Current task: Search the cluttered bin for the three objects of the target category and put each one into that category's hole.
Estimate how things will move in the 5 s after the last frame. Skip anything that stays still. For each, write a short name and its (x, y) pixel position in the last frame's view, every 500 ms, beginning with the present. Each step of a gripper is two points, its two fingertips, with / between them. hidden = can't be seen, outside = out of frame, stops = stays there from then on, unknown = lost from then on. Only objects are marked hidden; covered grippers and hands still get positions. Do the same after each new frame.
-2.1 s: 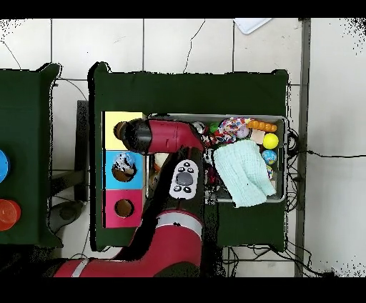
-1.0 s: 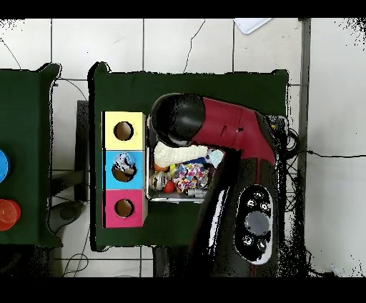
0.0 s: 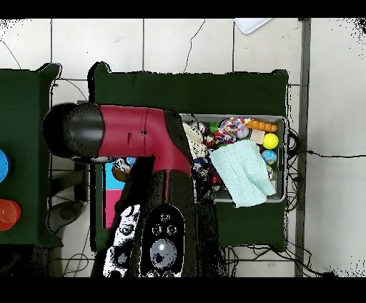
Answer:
crumpled clear plastic bottle: (124, 161) hidden hidden hidden hidden hidden hidden hidden (123, 149) (122, 149) hidden
gripper: (132, 130)/(132, 130) (120, 141)/(120, 141) (117, 150)/(117, 150) (110, 154)/(110, 154) (110, 151)/(110, 151) (113, 150)/(113, 150) (134, 153)/(134, 153) (140, 160)/(140, 160) (126, 158)/(138, 162) (126, 169)/(139, 172) (132, 151)/(146, 154)

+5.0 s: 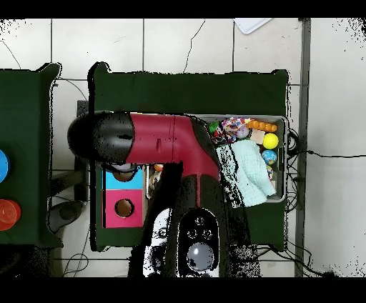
gripper: (134, 138)/(149, 142) (135, 97)/(150, 100) (138, 89)/(143, 90) (129, 96)/(129, 96) (113, 105)/(113, 105) (117, 113)/(117, 113) (121, 119)/(121, 119) (115, 125)/(115, 125) (97, 147)/(97, 147) (96, 166)/(96, 166) (105, 173)/(105, 173)

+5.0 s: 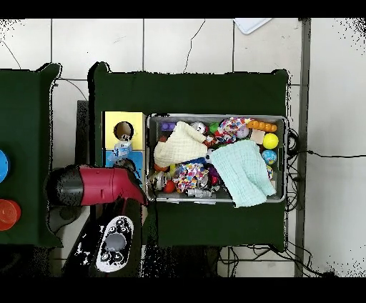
gripper: (105, 173)/(105, 173) (105, 173)/(105, 173) (104, 172)/(104, 172) (101, 171)/(101, 171) (96, 160)/(96, 160) (90, 153)/(90, 153) (95, 146)/(95, 146) (105, 142)/(105, 142) (114, 142)/(114, 142) (113, 153)/(113, 153) (122, 161)/(122, 161)

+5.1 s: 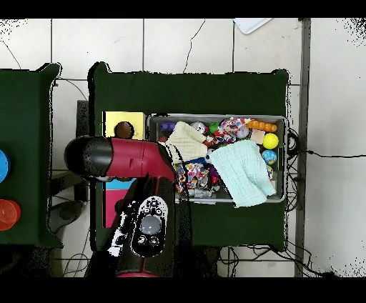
gripper: (123, 161)/(123, 161) (123, 160)/(123, 160) (115, 162)/(115, 162) (107, 173)/(107, 173) (146, 146)/(146, 146) (165, 126)/(165, 126) (160, 120)/(160, 120) (162, 128)/(162, 128) (161, 143)/(161, 143) (151, 151)/(151, 151) (146, 152)/(146, 152)

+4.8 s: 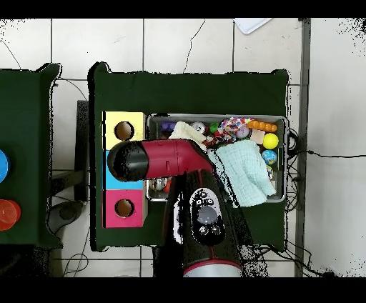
gripper: (147, 151)/(147, 151) (146, 150)/(146, 150) (144, 152)/(144, 152) (134, 154)/(134, 154) (130, 155)/(130, 155) (131, 156)/(131, 156) (141, 156)/(141, 156) (157, 153)/(157, 153) (152, 165)/(152, 165) (147, 181)/(147, 181) (148, 181)/(148, 181)

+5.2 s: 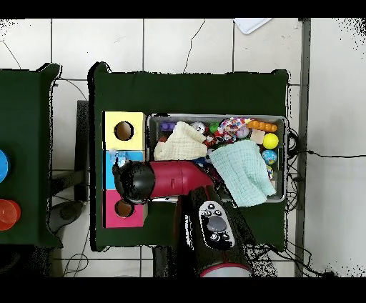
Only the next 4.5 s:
crumpled clear plastic bottle: (120, 159) hidden hidden hidden hidden hidden (125, 168) stops
gripper: (145, 180)/(145, 180) (136, 172)/(136, 172) (136, 171)/(136, 171) (138, 170)/(138, 170) (153, 169)/(153, 169) (156, 169)/(156, 169) (172, 142)/(172, 142) (223, 103)/(235, 109) (255, 83)/(270, 90) (256, 77)/(270, 83)

